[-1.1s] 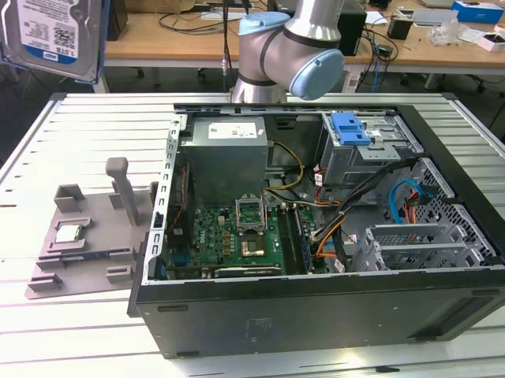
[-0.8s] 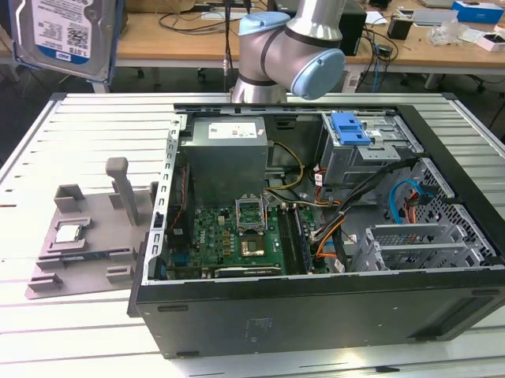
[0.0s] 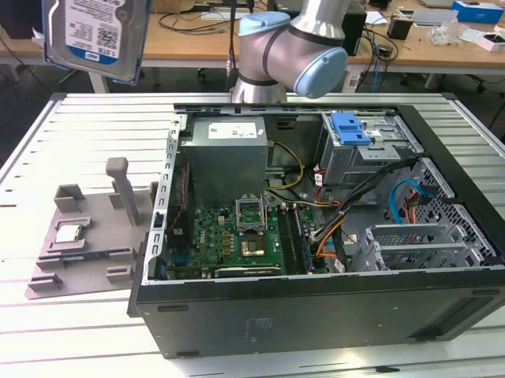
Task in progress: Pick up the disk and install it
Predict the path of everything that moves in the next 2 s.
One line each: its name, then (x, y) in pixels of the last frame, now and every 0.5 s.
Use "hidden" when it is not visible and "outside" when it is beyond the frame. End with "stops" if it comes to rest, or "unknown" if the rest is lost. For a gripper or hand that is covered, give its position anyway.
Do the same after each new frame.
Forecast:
hard drive in blue caddy: (95, 22) (118, 22) (139, 23) (163, 23) (188, 23)

